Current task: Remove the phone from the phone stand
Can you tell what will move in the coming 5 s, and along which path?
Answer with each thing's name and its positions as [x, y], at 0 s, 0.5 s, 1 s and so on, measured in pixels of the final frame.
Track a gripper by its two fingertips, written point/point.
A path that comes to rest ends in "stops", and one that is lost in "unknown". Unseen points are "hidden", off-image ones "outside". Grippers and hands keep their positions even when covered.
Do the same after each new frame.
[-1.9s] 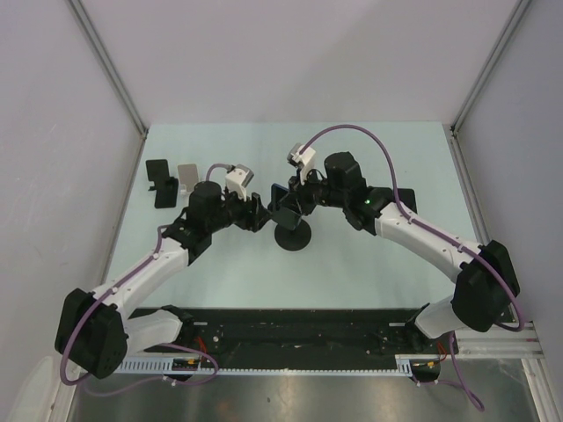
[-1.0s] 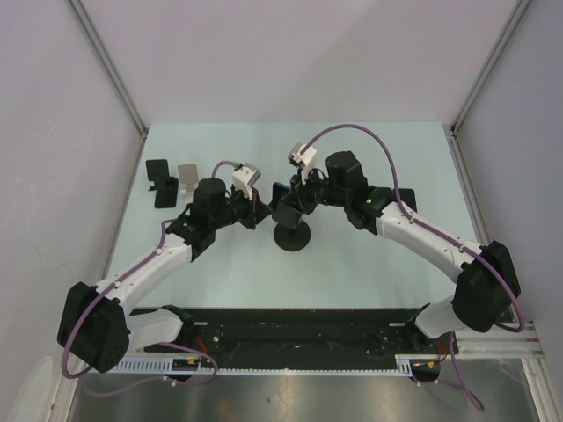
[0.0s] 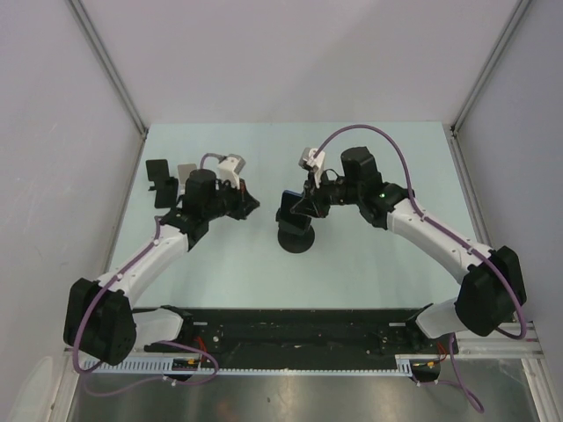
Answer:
black round-base phone stand: [296, 229] [297, 240] stops
robot's left gripper: [259, 203]/[259, 203] [241, 199]/[255, 202] [259, 213]/[270, 224] [270, 221]/[276, 227] [270, 221]/[276, 225] [273, 219]/[273, 219] [274, 213]/[274, 213] [252, 201]/[257, 202] [257, 212]/[274, 222] [262, 219]/[276, 226] [266, 218]/[277, 223]
robot's right gripper: [291, 209]/[291, 207] [290, 218]/[291, 216] [288, 216]/[289, 215] [286, 218]/[287, 216] [284, 217]/[285, 215] [286, 214]/[287, 212] [291, 211]/[292, 209] [292, 222]/[292, 220] [289, 217]/[290, 215] stops

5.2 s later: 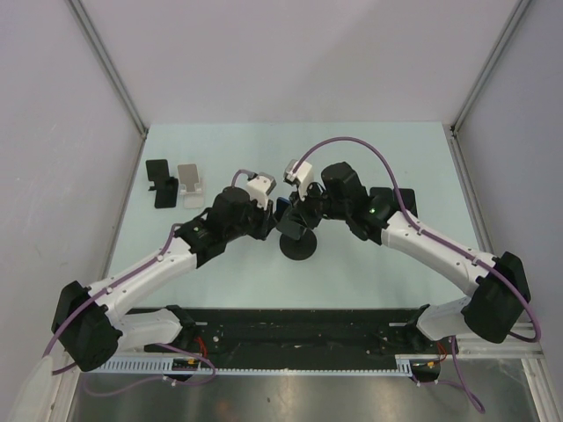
dark blue-edged phone: [289, 217] [294, 220] [296, 222] [293, 225] [292, 227] [291, 228] [302, 249] [299, 239] [295, 227] [290, 219] [285, 221]
black round-base phone stand: [296, 236] [298, 236] [298, 238] [297, 240] [297, 241] [297, 244] [306, 246] stops
robot's left gripper: [271, 218]/[275, 221] [262, 208]/[262, 208] [256, 207]/[271, 216] [268, 218]/[278, 235] [277, 221]/[281, 230] [278, 229]/[278, 229] [268, 221]/[268, 221] [263, 210]/[272, 224] [250, 186]/[267, 206] [273, 200]/[280, 227] [283, 206]/[285, 223]
robot's right gripper: [287, 216]/[288, 214] [294, 217]/[295, 214] [295, 221]/[296, 219] [293, 225]/[293, 223] [290, 227]/[291, 224] [291, 229]/[292, 227] [301, 248]/[301, 245] [301, 252]/[301, 249] [293, 224]/[294, 221] [293, 217]/[293, 215] [289, 219]/[289, 216]

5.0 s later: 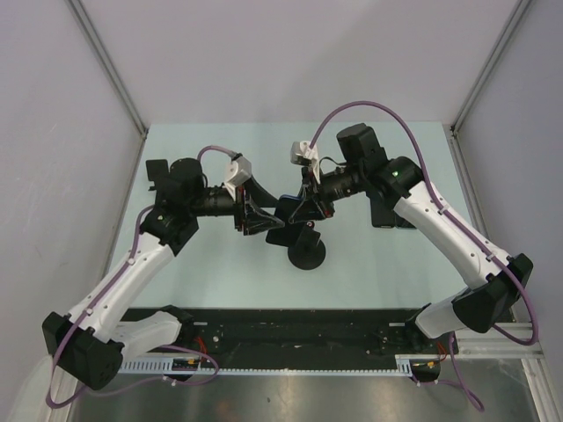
dark blue-edged phone: [285, 221] [284, 218] [274, 187] [270, 170] [269, 169] [311, 164] [346, 172] [350, 200] [350, 205] [353, 207] [355, 210]
robot's left gripper: [283, 206]/[285, 223] [286, 218]/[286, 218] [276, 188]/[276, 188] [270, 169]/[270, 169] [269, 168]/[269, 168] [256, 168]/[270, 180] [216, 174]/[247, 185] [204, 183]/[236, 190] stops
robot's right gripper: [289, 219]/[289, 216] [287, 216]/[287, 213] [294, 207]/[297, 185] [284, 196]/[289, 181] [282, 190]/[282, 190] [308, 179]/[308, 179] [358, 194]/[358, 194] [355, 216]/[355, 216] [354, 220]/[354, 221] [356, 221]/[360, 223] [357, 221]/[371, 225]

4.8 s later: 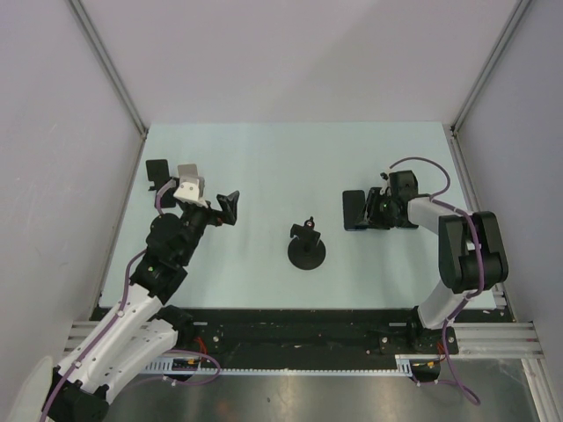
robot's left gripper: [205, 184]/[237, 191] [205, 184]/[237, 191] [206, 184]/[238, 191] [207, 185]/[239, 192] [208, 185]/[239, 192] [212, 185]/[243, 193] [214, 186]/[245, 194] [214, 186]/[245, 194] [216, 186]/[246, 195] [219, 187]/[249, 197] [260, 203]/[283, 221]
robot's right gripper: [358, 222]/[367, 225] [347, 212]/[368, 215] [322, 216]/[343, 218] [324, 215]/[345, 216] [328, 205]/[349, 207] [334, 198]/[356, 200] [348, 233]/[370, 236] [344, 231]/[366, 236] [345, 226]/[367, 231] [346, 225]/[367, 229] [355, 203]/[378, 205]

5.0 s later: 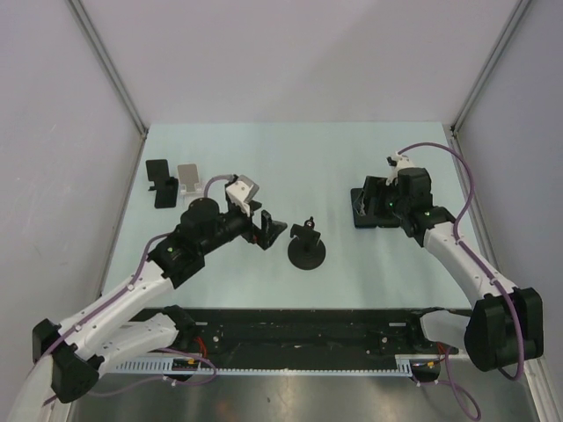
black round-base phone stand: [307, 246] [307, 246] [307, 246] [304, 246] [260, 207] [228, 180] [220, 175] stops
robot's left gripper: [263, 205]/[286, 224] [277, 221]/[296, 235] [287, 224]/[299, 233] [289, 225]/[289, 225] [234, 182]/[234, 182] [206, 157]/[206, 157] [201, 157]/[201, 157] [185, 147]/[211, 147] [139, 122]/[178, 119] [92, 186]/[133, 174] [72, 205]/[111, 186]
robot's right gripper: [355, 203]/[380, 205] [361, 204]/[387, 205] [364, 206]/[390, 207] [367, 207]/[393, 207] [366, 205]/[392, 206] [362, 203]/[387, 204] [362, 201]/[386, 202] [374, 191]/[401, 193] [437, 155]/[477, 162] [447, 153]/[494, 159] [448, 151]/[495, 157]

